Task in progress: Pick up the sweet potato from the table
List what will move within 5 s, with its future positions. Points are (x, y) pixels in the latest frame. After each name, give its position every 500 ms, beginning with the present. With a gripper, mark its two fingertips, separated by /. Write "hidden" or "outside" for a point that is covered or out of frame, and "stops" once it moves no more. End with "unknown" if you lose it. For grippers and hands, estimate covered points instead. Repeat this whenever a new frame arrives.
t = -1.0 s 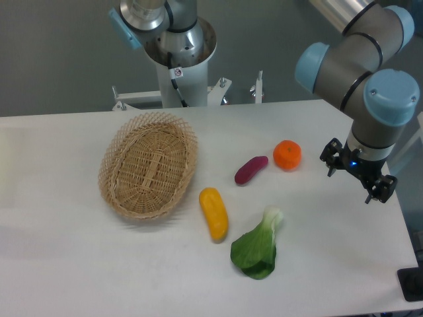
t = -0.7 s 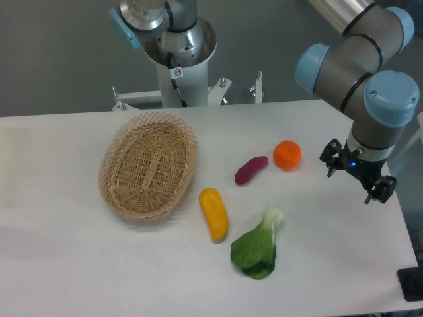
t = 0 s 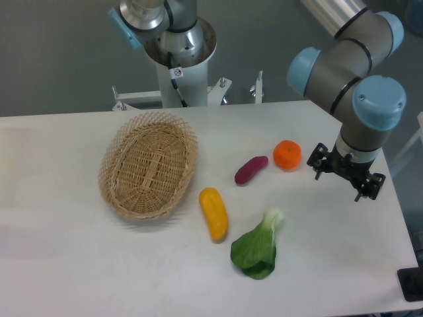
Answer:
purple sweet potato: (251, 170) (251, 170) (251, 170) (251, 170) (251, 170) (251, 170) (251, 170) (255, 169) (280, 178) (305, 187) (319, 192)
gripper: (356, 197)/(320, 177) (347, 204)/(308, 192) (317, 195)/(281, 182) (281, 185)/(253, 164) (265, 179)/(239, 158) (254, 180)/(230, 159) (248, 181)/(233, 169) (248, 179)/(243, 175) (275, 184)/(270, 180) (299, 193)/(294, 190) (321, 210)/(315, 206)

